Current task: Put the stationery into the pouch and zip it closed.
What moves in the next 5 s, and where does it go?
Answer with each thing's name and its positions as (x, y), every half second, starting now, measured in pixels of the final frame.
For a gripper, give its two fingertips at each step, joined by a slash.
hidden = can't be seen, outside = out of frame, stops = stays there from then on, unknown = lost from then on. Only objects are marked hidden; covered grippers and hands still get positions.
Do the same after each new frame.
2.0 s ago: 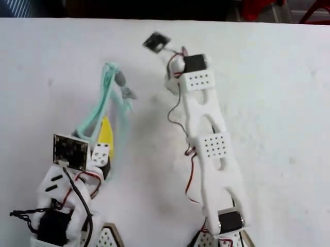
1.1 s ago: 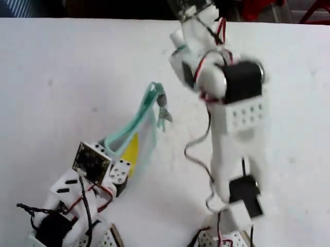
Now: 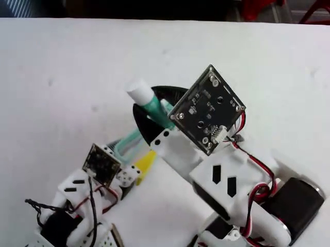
green and white glue stick: (152, 107) (148, 111) (143, 115) (140, 119) (142, 126) (144, 132) hidden hidden hidden (219, 145) hidden
left gripper: (147, 142)/(154, 149) (146, 142)/(154, 150) (146, 142)/(153, 150) (144, 141)/(153, 150) (138, 137)/(151, 146) (132, 134)/(149, 143) stops
right gripper: (134, 103)/(152, 87) (130, 106)/(148, 92) (127, 109)/(144, 96) (124, 113)/(141, 101) (125, 120)/(140, 107) (126, 127)/(139, 114) (180, 132)/(192, 123) (220, 136)/(230, 130) (217, 139)/(228, 133) (215, 143)/(225, 136) (219, 134)/(230, 128)

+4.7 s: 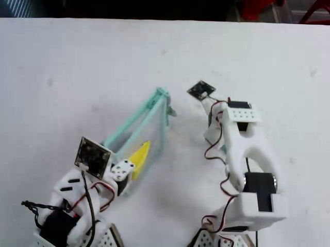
green and white glue stick: (219, 145) hidden hidden (218, 78) (184, 89) (154, 90) (145, 101) (135, 113) (128, 122) hidden hidden
left gripper: (131, 133)/(150, 140) (131, 133)/(150, 140) (131, 133)/(150, 140) (131, 133)/(149, 141) (131, 133)/(149, 141) (131, 133)/(148, 142) (131, 133)/(148, 142) (131, 133)/(148, 143) (132, 133)/(148, 144) (133, 133)/(144, 141) (134, 134)/(141, 138)
right gripper: (214, 144)/(224, 137) (222, 128)/(233, 121) (230, 112)/(242, 105) (203, 68)/(222, 60) (172, 77)/(195, 70) (139, 83)/(163, 73) (130, 95)/(152, 84) (121, 108)/(140, 96) (119, 117)/(137, 104) (146, 114)/(169, 98) (172, 112)/(201, 92)

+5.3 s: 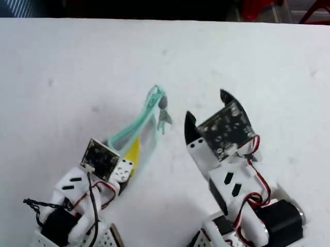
clear pouch with teal zipper: (137, 132) (136, 132) (136, 132) (136, 132) hidden hidden (171, 142) (172, 145) (169, 146) (166, 144) (163, 141)
left gripper: (135, 134)/(139, 136) (134, 135)/(138, 138) (134, 136)/(139, 139) (129, 136)/(140, 141) (115, 135)/(141, 144) (111, 133)/(144, 148) (122, 138)/(147, 156) (128, 145)/(146, 163) (129, 143)/(147, 162) (135, 148)/(148, 161) (141, 153)/(148, 160)
right gripper: (188, 111)/(221, 89) (157, 115)/(184, 99) (139, 121)/(158, 110) (147, 124)/(157, 116) (161, 121)/(168, 115) (168, 129)/(172, 122) (166, 143)/(167, 135) (165, 145)/(166, 137) (166, 147)/(166, 133) (166, 147)/(164, 120) (166, 147)/(162, 108)

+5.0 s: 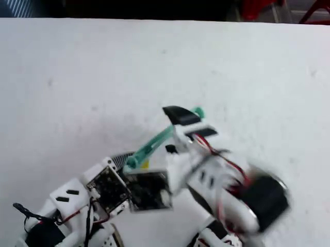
clear pouch with teal zipper: (163, 141) (163, 141) (163, 141) (163, 141) (161, 137) (160, 132) stops
left gripper: (141, 153)/(148, 160) (141, 153)/(148, 160) (141, 153)/(148, 160) (141, 152)/(148, 159) (139, 150)/(146, 157) (137, 147)/(144, 154) (137, 147)/(144, 154) (137, 147)/(144, 154) (137, 147)/(144, 154) (137, 148)/(144, 155) (136, 147)/(146, 157)
right gripper: (166, 147)/(162, 108) (145, 170)/(144, 136) (131, 176)/(128, 147) (123, 176)/(121, 161) (123, 164)/(123, 157) (127, 147)/(128, 138) (138, 149)/(140, 143) (129, 166)/(128, 138) (125, 168)/(124, 144) (121, 168)/(121, 150) (125, 160)/(126, 150)

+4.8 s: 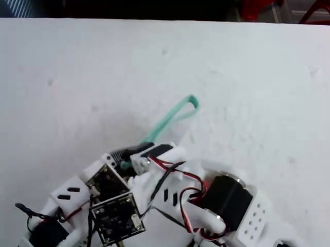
left gripper: (137, 148)/(144, 155) (135, 147)/(150, 160) (132, 147)/(156, 165) (117, 144)/(149, 164) (98, 142)/(134, 160) (107, 145)/(139, 163) (121, 146)/(142, 158) (134, 147)/(145, 153) (137, 148)/(147, 151) stops
right gripper: (120, 165)/(121, 155) (131, 151)/(134, 142) (142, 137)/(146, 129) (154, 124)/(160, 117) (161, 117)/(168, 111) (156, 119)/(163, 113) (149, 123)/(155, 116) (141, 126)/(148, 119) (147, 121)/(155, 114) (161, 114)/(170, 107) (164, 106)/(176, 99)

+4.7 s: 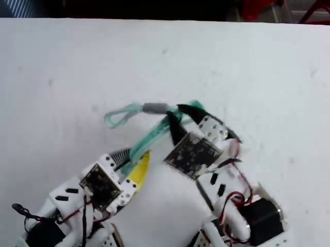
clear pouch with teal zipper: (162, 136) (162, 136) (162, 137) (162, 137) (165, 143) (164, 141) (146, 126) (128, 126) (129, 139) stops
left gripper: (139, 148)/(150, 150) (139, 149)/(149, 151) (139, 149)/(148, 152) (139, 150)/(147, 153) (144, 152)/(158, 165) (145, 149)/(160, 164) (136, 136)/(145, 144) (136, 132)/(141, 141) (151, 143)/(155, 150) (151, 146)/(156, 154) (150, 146)/(155, 153)
right gripper: (168, 111)/(177, 105) (162, 102)/(176, 95) (157, 93)/(175, 85) (151, 84)/(175, 75) (153, 104)/(174, 94) (154, 114)/(175, 104) (156, 111)/(179, 101) (159, 111)/(181, 102) (158, 130)/(176, 120) (158, 150)/(172, 140) (161, 146)/(174, 136)

